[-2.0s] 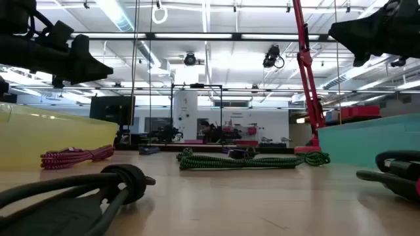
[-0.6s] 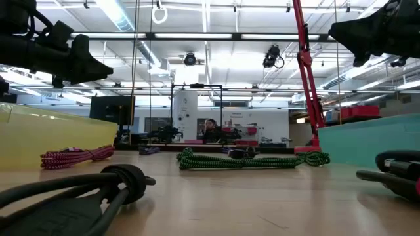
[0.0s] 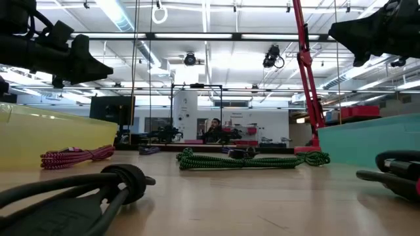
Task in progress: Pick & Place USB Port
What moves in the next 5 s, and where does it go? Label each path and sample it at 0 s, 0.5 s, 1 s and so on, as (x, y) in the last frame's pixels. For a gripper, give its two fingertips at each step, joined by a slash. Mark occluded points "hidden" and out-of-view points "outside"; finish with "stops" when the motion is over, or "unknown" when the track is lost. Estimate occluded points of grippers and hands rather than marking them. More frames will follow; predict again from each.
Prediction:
purple braided cable bundle: (149, 150) (149, 150) (149, 150) (149, 150) (149, 150) (149, 150) (149, 150) (154, 150) (158, 151) stops
robot's left gripper: (107, 76)/(113, 72) (107, 76)/(113, 72) (113, 59)/(116, 52) (123, 51)/(130, 49) (137, 117)/(145, 116) (150, 136)/(157, 134) (142, 146)/(150, 146) (148, 150)/(155, 149) (154, 150)/(161, 148) (159, 147)/(166, 144) (158, 148)/(165, 146)
robot's right gripper: (331, 27)/(329, 32) (331, 27)/(329, 32) (332, 26)/(329, 31) outside/(343, 4) (332, 23)/(330, 30) (317, 46)/(316, 53) (315, 41)/(314, 48) stops

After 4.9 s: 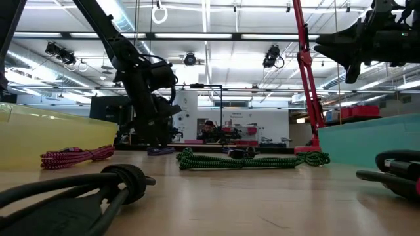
purple braided cable bundle: (161, 151) (160, 151) (157, 141) (114, 88) (68, 81) hidden hidden hidden hidden hidden hidden
robot's left gripper: (158, 148)/(165, 146) (157, 157)/(164, 156) (158, 150)/(159, 150) (124, 87)/(125, 87) (56, 88)/(57, 87) (42, 101)/(43, 100) (19, 116)/(21, 115) (30, 114)/(36, 112) (82, 70)/(69, 65) (97, 95)/(70, 101) (85, 119)/(51, 127)
robot's right gripper: (315, 41)/(314, 48) (315, 42)/(314, 48) (315, 43)/(314, 49) (313, 51)/(313, 57) stops

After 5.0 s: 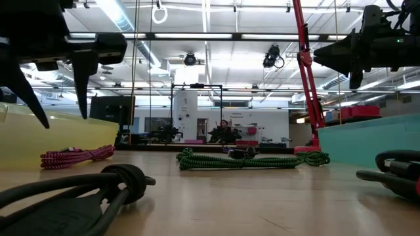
pink braided cable bundle: (77, 156) (77, 156) (80, 156) (81, 157) (82, 157) (88, 156) (88, 156) (100, 156) (109, 155) stops
yellow plastic bin: (51, 136) (51, 136) (56, 137) (58, 137) (58, 137) (61, 137) stops
robot's left gripper: (85, 119)/(51, 127) (82, 121)/(47, 128) (80, 151)/(43, 159) (82, 150)/(45, 157) (69, 153)/(51, 156) (81, 154)/(63, 157) (72, 156)/(53, 159) (124, 143)/(111, 147) (141, 123)/(133, 129) (138, 91)/(135, 95) (74, 119)/(72, 122)

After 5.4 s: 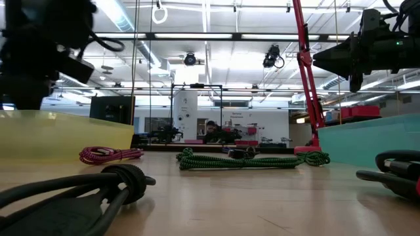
yellow plastic bin: (62, 136) (59, 135) (57, 135) (56, 135) (56, 135) (55, 135) (53, 135) (52, 134) (52, 134) (49, 129) (45, 121)
robot's left gripper: (32, 118)/(30, 122) outside (1, 112)/(0, 115) (109, 89)/(109, 88) (114, 122)/(115, 121) (107, 141)/(110, 141) (112, 143)/(118, 140) (113, 147)/(120, 144) (120, 149)/(127, 146) (118, 154)/(124, 153) (110, 160)/(116, 160)

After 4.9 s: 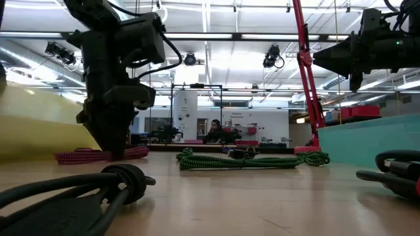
pink braided cable bundle: (102, 155) (106, 154) (105, 125) (101, 88) (99, 90) (97, 102) (95, 113) (81, 116) hidden hidden hidden
yellow plastic bin: (46, 125) (50, 132) (53, 134) (55, 134) (57, 135) stops
robot's left gripper: (110, 161)/(116, 160) (114, 160)/(115, 160) (149, 128)/(150, 128) (127, 87)/(127, 87) (62, 93)/(63, 93) (78, 120)/(79, 120) (95, 117)/(96, 117) (76, 120)/(77, 120) (86, 112)/(96, 112) (173, 75)/(182, 68) (179, 136)/(189, 131)

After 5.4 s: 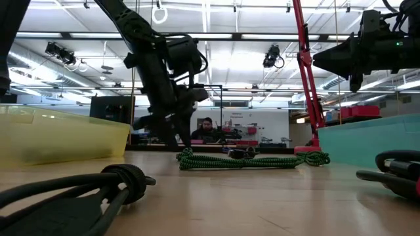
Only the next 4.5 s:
green braided cable bundle: (186, 155) (191, 148) (197, 142) (136, 109) (75, 76) hidden hidden hidden hidden hidden
robot's left gripper: (177, 150)/(187, 146) (177, 163)/(188, 160) (204, 140)/(204, 140) (163, 67)/(163, 67) (83, 56)/(83, 56) (58, 120)/(59, 120) (68, 116)/(73, 113) (99, 79)/(103, 76) (104, 68)/(109, 65) (107, 62)/(111, 59)
robot's right gripper: (312, 57)/(312, 63) (312, 56)/(313, 62) (312, 58)/(312, 63) (312, 61)/(312, 66) (312, 61)/(312, 66) (312, 60)/(312, 66) (314, 48)/(313, 55) (292, 11)/(292, 19) (228, 53)/(233, 57) (218, 101)/(223, 104)

